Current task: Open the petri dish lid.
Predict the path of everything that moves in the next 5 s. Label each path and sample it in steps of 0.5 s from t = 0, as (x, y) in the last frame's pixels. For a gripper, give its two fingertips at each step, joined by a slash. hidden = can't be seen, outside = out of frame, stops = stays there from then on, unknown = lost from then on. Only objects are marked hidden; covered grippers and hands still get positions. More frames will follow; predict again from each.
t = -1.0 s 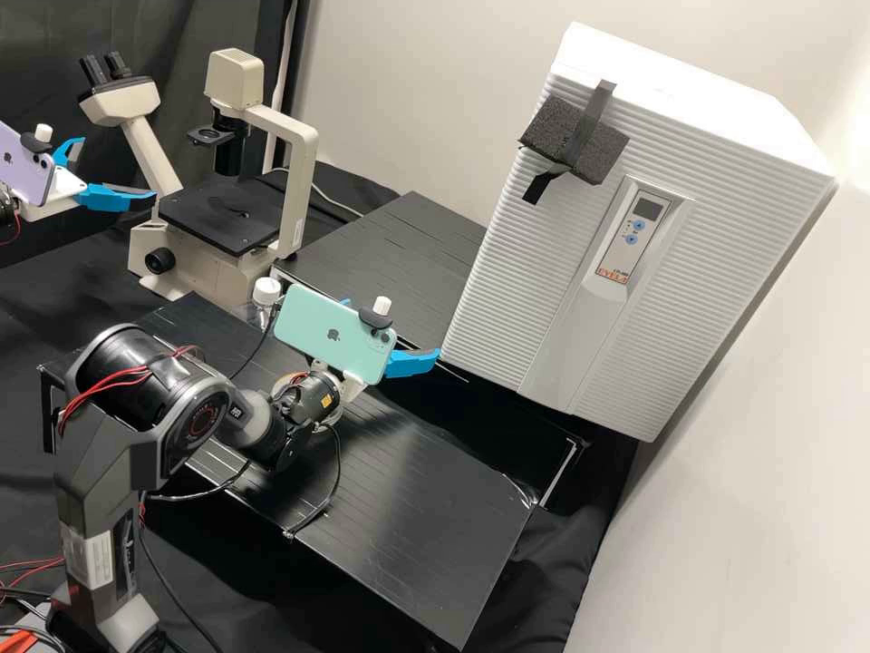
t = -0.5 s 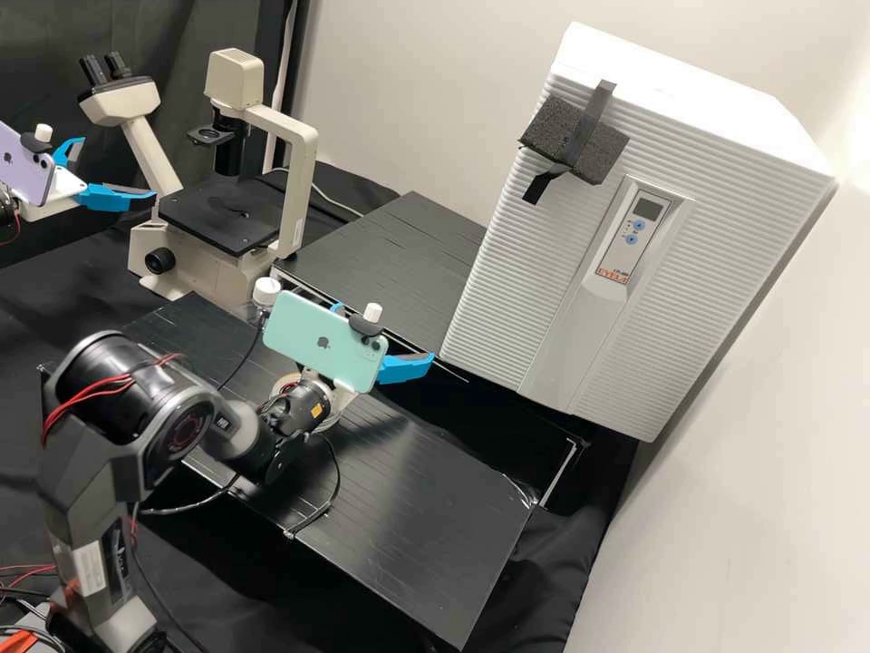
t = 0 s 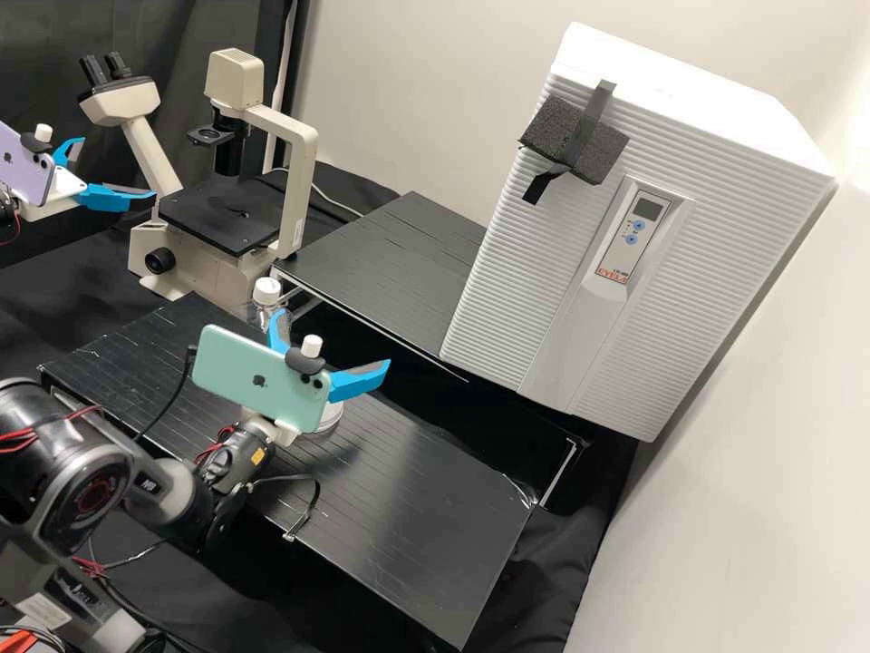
robot's right gripper: (386, 367)/(292, 317) (369, 380)/(268, 335) (348, 372)/(243, 335) (358, 392)/(256, 354) (351, 400)/(249, 367) (342, 394)/(263, 368) (347, 398)/(264, 371) (352, 399)/(249, 367) (358, 408)/(258, 372) (354, 404)/(277, 373) (354, 401)/(277, 370)

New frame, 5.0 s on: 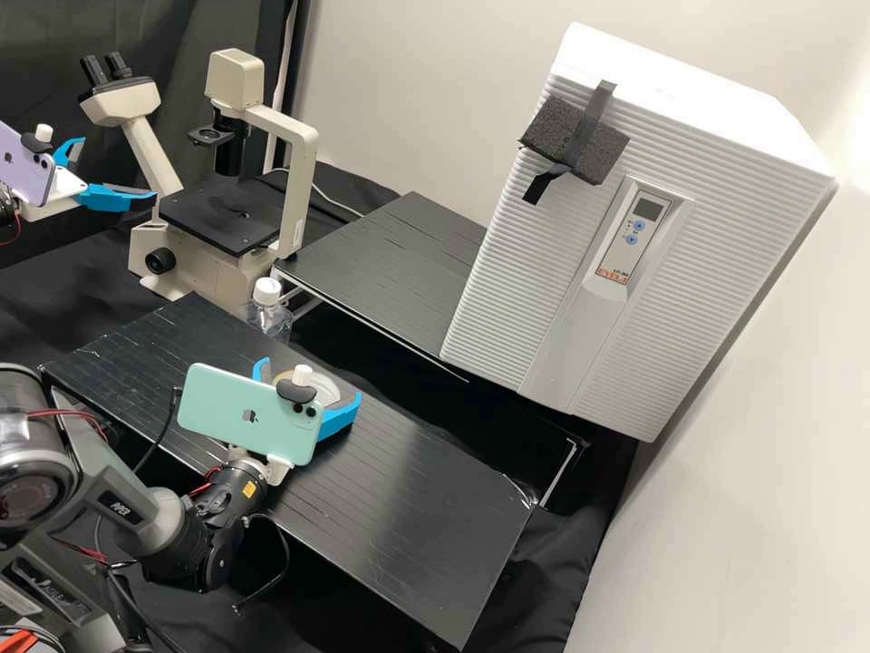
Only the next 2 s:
clear petri dish lid: (306, 400) (308, 396) (330, 386) (385, 439) (382, 445)
robot's right gripper: (354, 401)/(277, 370) (353, 399)/(276, 370) (371, 398)/(294, 359) (425, 466)/(366, 403) (431, 476)/(353, 403)

